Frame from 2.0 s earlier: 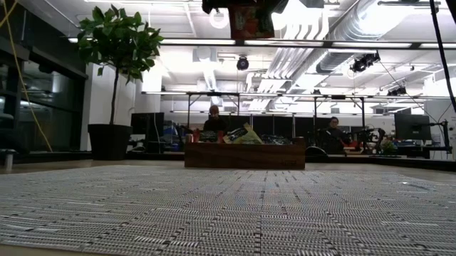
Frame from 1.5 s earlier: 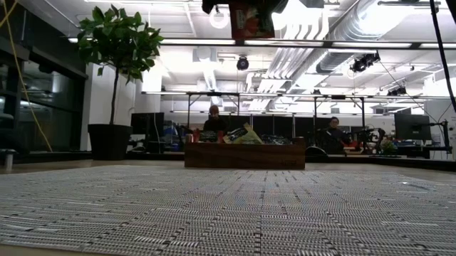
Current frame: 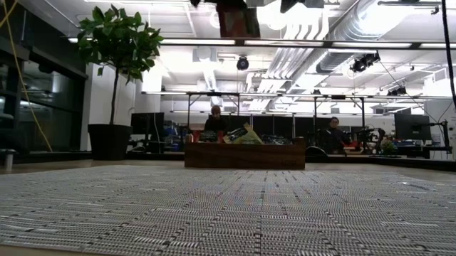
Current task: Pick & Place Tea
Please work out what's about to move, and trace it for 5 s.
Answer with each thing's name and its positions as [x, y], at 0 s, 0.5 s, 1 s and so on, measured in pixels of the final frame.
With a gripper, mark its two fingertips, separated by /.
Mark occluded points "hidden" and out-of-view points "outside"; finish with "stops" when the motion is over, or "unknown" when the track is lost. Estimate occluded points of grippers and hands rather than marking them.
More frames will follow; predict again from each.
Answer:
red tea packet: [239, 19] hidden hidden hidden hidden hidden hidden [203, 66] [203, 82] [203, 101] [204, 116]
robot's left gripper: [245, 3]/[245, 3] outside outside outside outside outside outside outside outside outside outside
robot's right gripper: [285, 4]/[283, 15] outside outside outside outside outside outside [209, 36]/[209, 36] [198, 89]/[198, 89] [191, 94]/[191, 94] [206, 108]/[206, 108]

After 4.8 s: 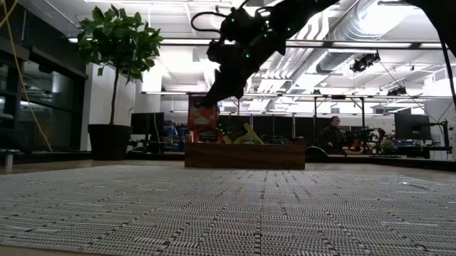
red tea packet: [203, 113] [205, 120] [208, 124] [206, 126] [207, 128] [206, 128] [204, 127] [207, 132] [207, 146] stops
robot's left gripper: outside outside outside outside outside outside outside outside outside [115, 27]/[109, 20] [116, 37]/[108, 29]
robot's right gripper: [203, 102]/[203, 102] [210, 113]/[210, 113] [211, 116]/[211, 116] [207, 117]/[207, 117] [208, 120]/[208, 120] [209, 120]/[209, 120] [206, 116]/[206, 116] [208, 123]/[208, 123] [208, 118]/[208, 119] [253, 88]/[253, 96] [268, 32]/[270, 42]

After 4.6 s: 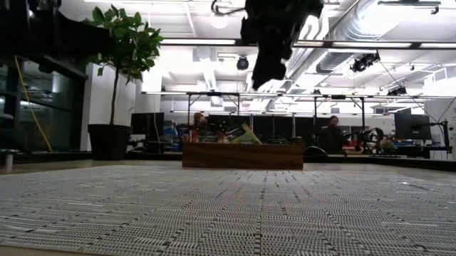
robot's left gripper: [116, 33]/[110, 26] [115, 35]/[106, 27] [113, 29]/[102, 20] [113, 33]/[103, 24] [113, 35]/[103, 26] [113, 40]/[103, 31] [113, 40]/[103, 31] [113, 40]/[103, 31] [113, 42]/[103, 34] stops
robot's right gripper: [254, 81]/[254, 89] [278, 25]/[282, 34] [304, 23]/[308, 37] [263, 107]/[273, 115] [232, 137]/[244, 142] [236, 137]/[248, 142] [219, 118]/[230, 126] [228, 126]/[239, 135] [233, 133]/[245, 142] [227, 79]/[236, 90] [308, 18]/[314, 32]

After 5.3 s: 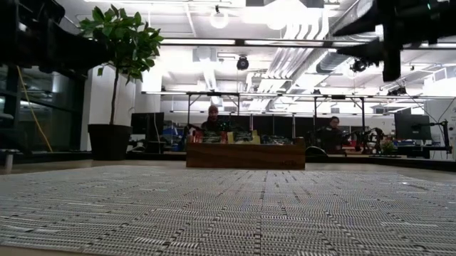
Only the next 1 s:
robot's left gripper: [115, 52]/[107, 45] [118, 56]/[113, 51] [117, 26]/[114, 25]
robot's right gripper: [331, 34]/[335, 48] [335, 32]/[334, 47] [355, 17]/[353, 30]

